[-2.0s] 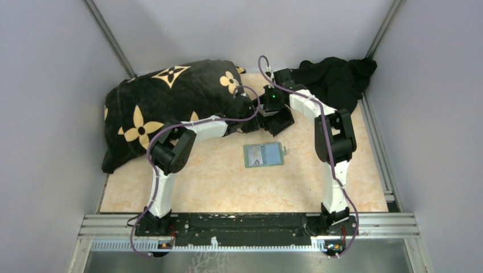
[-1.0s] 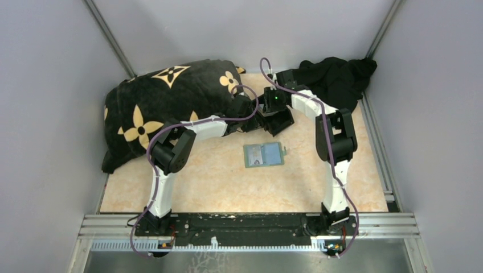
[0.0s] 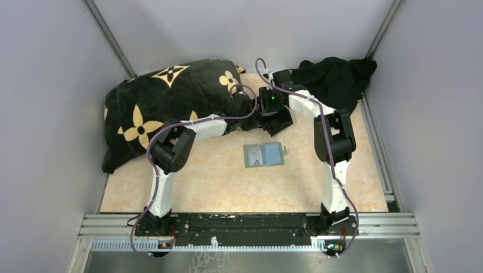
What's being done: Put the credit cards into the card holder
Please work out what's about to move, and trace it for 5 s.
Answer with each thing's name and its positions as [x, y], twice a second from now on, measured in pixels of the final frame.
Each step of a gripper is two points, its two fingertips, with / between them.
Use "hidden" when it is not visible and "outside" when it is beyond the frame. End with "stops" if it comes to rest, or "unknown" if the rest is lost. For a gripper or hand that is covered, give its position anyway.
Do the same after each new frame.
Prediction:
robot's right gripper: [259, 111]/[267, 110] [262, 115]/[273, 112] [261, 115]/[271, 112] [261, 115]/[269, 113] [258, 108]/[268, 105] [264, 117]/[274, 115] [269, 114]/[272, 114] [271, 116]/[273, 116] [270, 112]/[272, 112] [267, 110]/[275, 109] [258, 102]/[270, 100]

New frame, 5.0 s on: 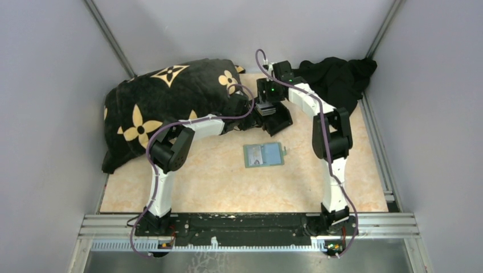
robot's right gripper: [258, 102]/[270, 100] [256, 108]/[267, 106] [256, 107]/[264, 106] [255, 109]/[267, 107] [257, 107]/[262, 106] stops

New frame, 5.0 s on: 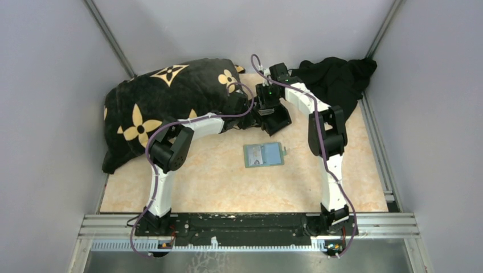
silver credit card: [265, 106] [265, 106] [265, 106] [265, 106] [265, 106] [264, 106] [264, 105] [264, 105] [265, 108] [260, 129] [256, 149]
robot's left gripper: [255, 123]/[257, 122] [255, 123]/[257, 122] [255, 123]/[257, 122] [255, 123]/[257, 122] [255, 123]/[257, 122] [255, 123]/[257, 122] [252, 121]/[254, 119] [248, 121]/[251, 119] [238, 128]/[244, 124] [240, 127]/[247, 127] [247, 139]/[251, 143]
robot's right gripper: [256, 109]/[262, 108] [255, 109]/[261, 108] [257, 109]/[260, 108] [258, 108]/[259, 107] [259, 106]/[260, 105] [267, 101]/[267, 101] [272, 99]/[272, 99] [277, 102]/[277, 102] [273, 104]/[274, 104] [267, 126]/[267, 126] [263, 150]/[263, 150]

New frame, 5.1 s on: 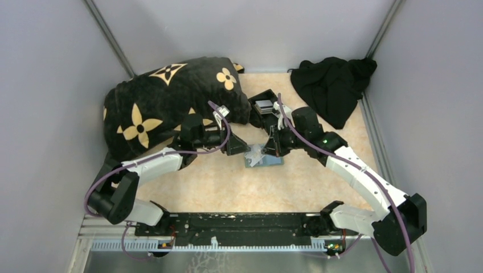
silver credit card: [255, 155] [252, 157] [249, 158] [249, 151] [250, 145] [252, 149] [252, 153] [247, 154] [243, 156] stops
robot's left gripper: [247, 145]/[250, 149] [248, 153]/[249, 157] [249, 158]/[249, 158] [248, 147]/[248, 147] [251, 143]/[251, 143] [251, 147]/[251, 147] [253, 151]/[253, 151] [243, 150]/[243, 150] stops
robot's right gripper: [262, 151]/[262, 151] [258, 153]/[258, 153] [257, 152]/[258, 152] [261, 150]/[268, 148] [271, 149]/[277, 149] [276, 152]/[282, 152] [277, 152]/[284, 152] [277, 152]/[280, 152] stops

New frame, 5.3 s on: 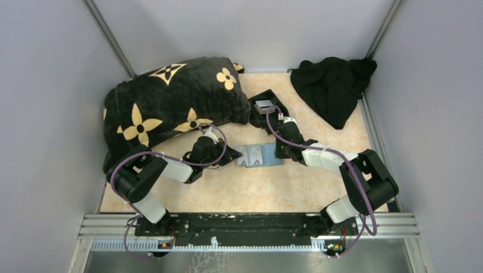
silver credit card: [242, 156] [242, 156] [242, 157] [243, 157] [244, 157] [243, 157] [243, 157] [243, 157] [245, 156] [249, 154] [254, 151]
robot's left gripper: [241, 154]/[241, 154] [241, 153]/[241, 153] [241, 155]/[241, 155] [243, 154]/[243, 154] [243, 155]/[243, 155] [242, 155]/[242, 155] [243, 154]/[243, 154] [243, 155]/[243, 155] [245, 154]/[245, 154] [248, 153]/[248, 153] [252, 150]/[252, 150]

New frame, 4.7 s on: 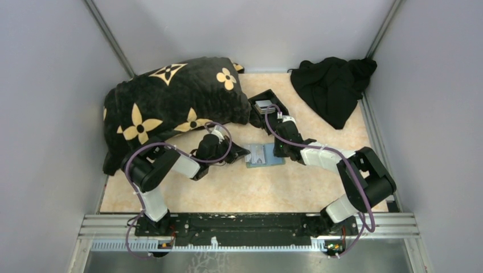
silver credit card: [251, 153] [256, 150] [263, 152] [263, 153] [260, 155] [261, 155] [262, 155] [263, 155] [263, 155] [266, 155] [268, 155]
robot's left gripper: [250, 152]/[250, 152] [258, 146]/[258, 146] [263, 150]/[263, 150] [263, 150]/[263, 150] [260, 153]/[260, 153] [260, 153]/[260, 153] [262, 152]/[262, 152] [263, 152]/[263, 152] [263, 152]/[263, 152] [266, 153]/[266, 153] [267, 155]/[268, 154]

